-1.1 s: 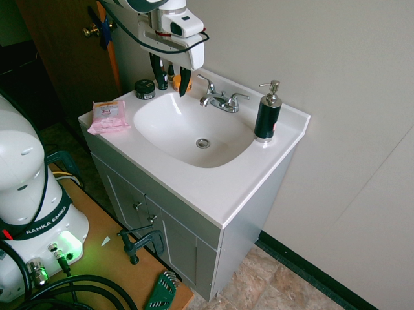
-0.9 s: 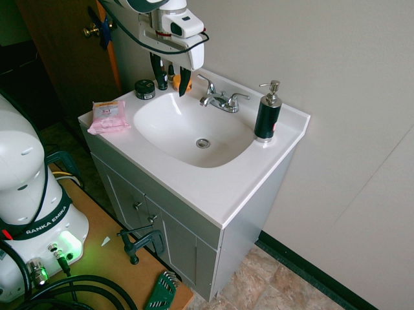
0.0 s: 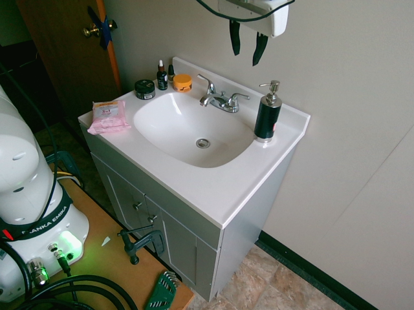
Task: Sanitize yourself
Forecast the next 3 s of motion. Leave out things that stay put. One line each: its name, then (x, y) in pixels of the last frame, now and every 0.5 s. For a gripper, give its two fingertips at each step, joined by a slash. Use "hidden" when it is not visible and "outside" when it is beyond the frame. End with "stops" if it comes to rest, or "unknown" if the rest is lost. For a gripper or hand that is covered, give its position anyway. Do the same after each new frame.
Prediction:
gripper: (258, 63)/(240, 53) (273, 74)/(262, 67) (277, 75)/(274, 74) (278, 80)/(278, 80) (277, 85)/(277, 85) (271, 63)/(271, 63) (235, 59)/(235, 59)

